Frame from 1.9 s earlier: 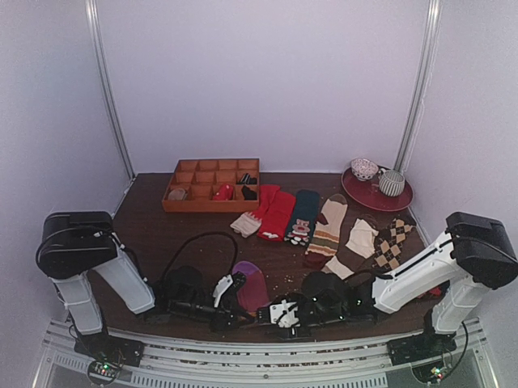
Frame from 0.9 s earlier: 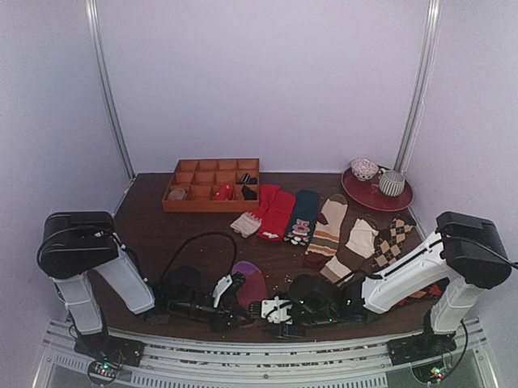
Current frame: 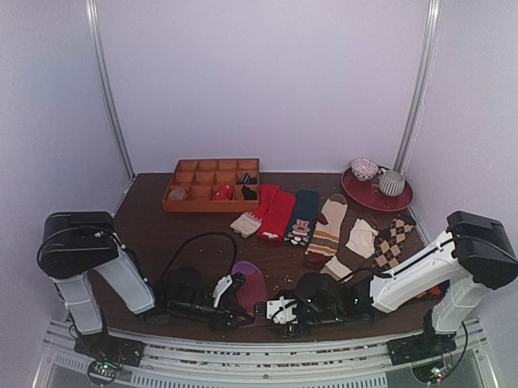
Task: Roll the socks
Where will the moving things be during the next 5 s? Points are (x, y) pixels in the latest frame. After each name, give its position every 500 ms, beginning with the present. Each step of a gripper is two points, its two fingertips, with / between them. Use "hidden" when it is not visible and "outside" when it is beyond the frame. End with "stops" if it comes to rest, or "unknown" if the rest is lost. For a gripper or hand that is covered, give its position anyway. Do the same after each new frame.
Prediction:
maroon sock with purple toe: (251, 293) (250, 294) (244, 297) (243, 301) stops
robot's left gripper: (250, 323)/(251, 324) (250, 323)/(251, 324) (230, 306)/(237, 318) (225, 306)/(232, 329) (240, 311)/(245, 333) (242, 316)/(246, 333) (245, 323)/(246, 327) stops
robot's right gripper: (269, 327)/(270, 303) (264, 325)/(264, 314) (256, 325)/(257, 319) (255, 328)/(257, 325) (255, 328)/(257, 325) (256, 328)/(257, 326) (257, 328)/(258, 327) (259, 323)/(264, 315) (264, 326)/(264, 303) (260, 329)/(257, 303) (260, 326)/(258, 305)

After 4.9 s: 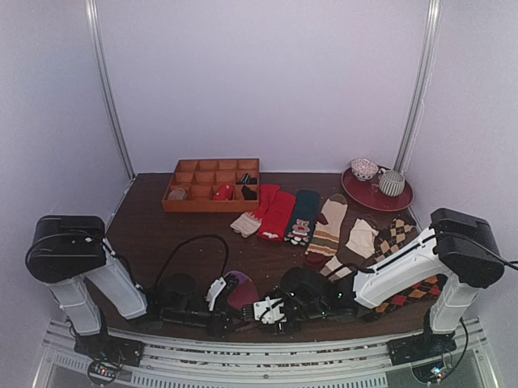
maroon sock with purple toe: (242, 301) (239, 302) (236, 304) stops
robot's left gripper: (245, 324)/(246, 326) (245, 323)/(246, 326) (209, 301)/(219, 316) (217, 310)/(226, 333) (231, 314)/(237, 332) (237, 322)/(238, 323) (233, 321)/(234, 322) (236, 323)/(237, 323) (235, 323)/(236, 324) (230, 317)/(239, 326) (212, 305)/(226, 333)
robot's right gripper: (260, 326)/(258, 305) (258, 322)/(257, 314) (250, 328)/(251, 322) (248, 327)/(250, 323) (248, 327)/(250, 322) (250, 328)/(253, 321) (260, 315)/(262, 295) (249, 329)/(244, 306) (247, 326)/(244, 303) (244, 321)/(243, 311) (242, 321)/(244, 315)

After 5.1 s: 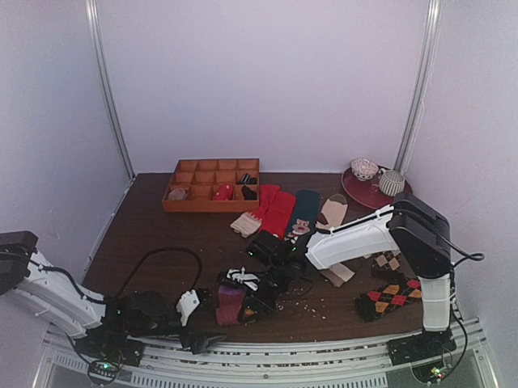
robot's left gripper: (213, 306)/(227, 335) (231, 310)/(237, 329) (230, 309)/(237, 329) (225, 308)/(235, 330) (228, 309)/(235, 326) (230, 315)/(234, 324) (231, 318)/(232, 320) (228, 320)/(229, 322) stops
robot's right gripper: (242, 321)/(244, 315) (242, 324)/(244, 318) (242, 324)/(244, 318) (242, 324)/(244, 319) (243, 324)/(244, 319) (243, 324)/(244, 319) (242, 327)/(245, 317) (259, 307)/(262, 284) (242, 319)/(243, 294) (242, 320)/(242, 298) (244, 318)/(244, 304)

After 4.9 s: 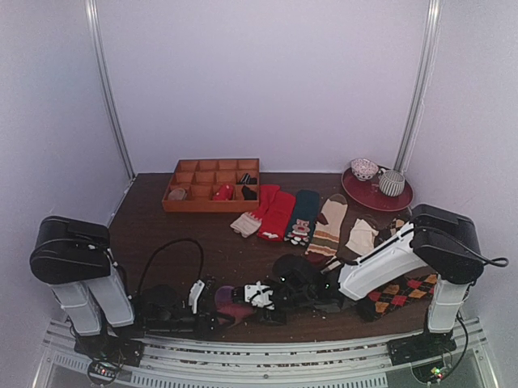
maroon sock with purple toe: (232, 306) (227, 306) (226, 317) (227, 316) (228, 316) (229, 315) (231, 318) (228, 319) (224, 322) (222, 318) (222, 315)
robot's left gripper: (231, 322)/(232, 323) (221, 309)/(236, 327) (205, 303)/(218, 326) (222, 313)/(228, 333) (228, 320)/(231, 329) (231, 323)/(233, 326) (231, 325)/(233, 327) (232, 326)/(233, 328) (228, 322)/(231, 326) (195, 284)/(211, 302) (206, 301)/(221, 330)
robot's right gripper: (244, 318)/(244, 303) (238, 317)/(239, 308) (237, 325)/(239, 320) (237, 324)/(240, 319) (239, 325)/(241, 320) (243, 322)/(246, 310) (248, 326)/(245, 299) (246, 327)/(241, 305) (241, 324)/(239, 313) stops

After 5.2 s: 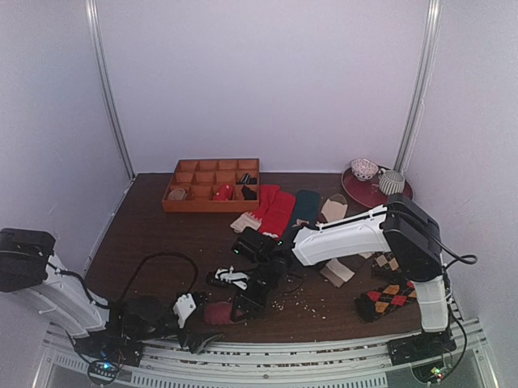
robot's left gripper: (208, 303)/(223, 333) (214, 300)/(226, 326) (219, 305)/(227, 323) (226, 312)/(229, 317) (217, 304)/(229, 327) (197, 277)/(218, 306) (217, 300)/(230, 331) (221, 292)/(235, 321) (224, 304)/(236, 328) (229, 310)/(235, 327) (232, 316)/(234, 324)

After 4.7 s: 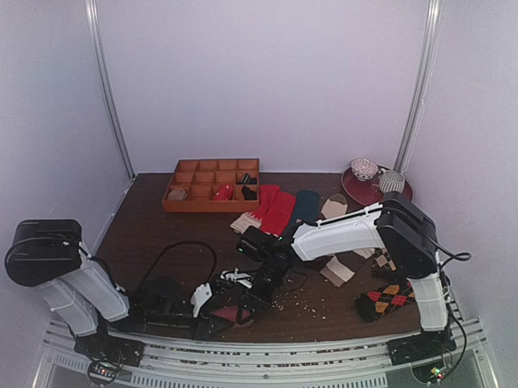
maroon sock with purple toe: (231, 317) (231, 316) (229, 275) (218, 218) (194, 175) hidden hidden hidden hidden (202, 192) (202, 192)
robot's left gripper: (231, 315)/(233, 323) (233, 315)/(235, 323) (227, 303)/(230, 310) (214, 218)/(221, 222) (189, 164)/(196, 166) (189, 180)/(195, 183) (190, 177)/(195, 181) (193, 183)/(198, 187) (196, 189)/(201, 192) (197, 191)/(202, 195) (197, 195)/(202, 198)
robot's right gripper: (243, 323)/(245, 318) (243, 323)/(246, 314) (267, 273)/(276, 265) (279, 256)/(288, 250) (294, 243)/(304, 238) (299, 245)/(308, 242) (298, 252)/(306, 249) (299, 255)/(307, 252) (299, 257)/(307, 253) stops

